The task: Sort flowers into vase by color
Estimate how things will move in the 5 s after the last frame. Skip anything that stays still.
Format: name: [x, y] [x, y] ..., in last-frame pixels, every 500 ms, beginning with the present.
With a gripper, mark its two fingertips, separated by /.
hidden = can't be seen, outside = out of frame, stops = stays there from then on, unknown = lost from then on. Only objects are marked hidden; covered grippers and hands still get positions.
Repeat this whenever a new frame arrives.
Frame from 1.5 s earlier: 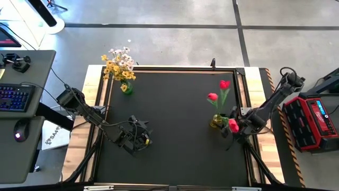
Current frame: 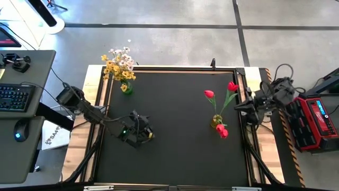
left gripper: [150, 116]/[153, 126] [156, 117]/[156, 126] [159, 117]/[158, 126] [159, 117]/[158, 127] [163, 119]/[160, 130] [155, 111]/[155, 120] [146, 99]/[146, 104] [139, 100]/[139, 101] [136, 102]/[136, 103] stops
right gripper: [234, 109]/[234, 107] [231, 114]/[231, 113] [225, 114]/[225, 113] [217, 109]/[217, 108] [214, 115]/[214, 114] stops

